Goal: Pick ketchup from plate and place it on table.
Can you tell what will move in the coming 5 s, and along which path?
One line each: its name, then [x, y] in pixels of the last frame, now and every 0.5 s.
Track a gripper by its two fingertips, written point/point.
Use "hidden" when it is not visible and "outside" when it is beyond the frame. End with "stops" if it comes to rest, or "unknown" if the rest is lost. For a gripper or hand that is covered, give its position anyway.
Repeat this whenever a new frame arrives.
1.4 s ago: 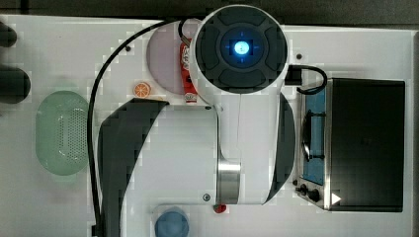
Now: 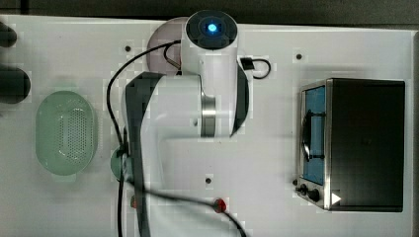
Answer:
red ketchup bottle: hidden hidden hidden hidden [189, 68] [187, 63] hidden hidden hidden [237, 123] [229, 131]
gripper: [218, 112]/[189, 95] [214, 92]/[184, 86] [206, 77]/[179, 75] [206, 74]/[180, 73] [202, 71]/[184, 70] [199, 68]/[181, 67] [211, 60]/[188, 55] [237, 69]/[210, 60] [255, 120]/[231, 109] [248, 140]/[228, 130] [234, 143]/[217, 132]

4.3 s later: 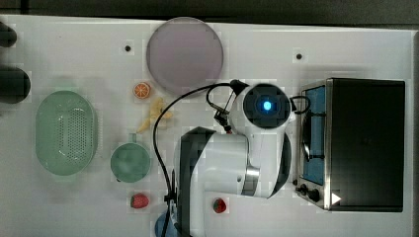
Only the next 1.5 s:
red ketchup bottle: [240, 120] [232, 128] [224, 136] [216, 144]
gripper: [252, 134]/[230, 124] [238, 148]/[220, 137] [231, 149]/[209, 135] [234, 141]/[210, 125]

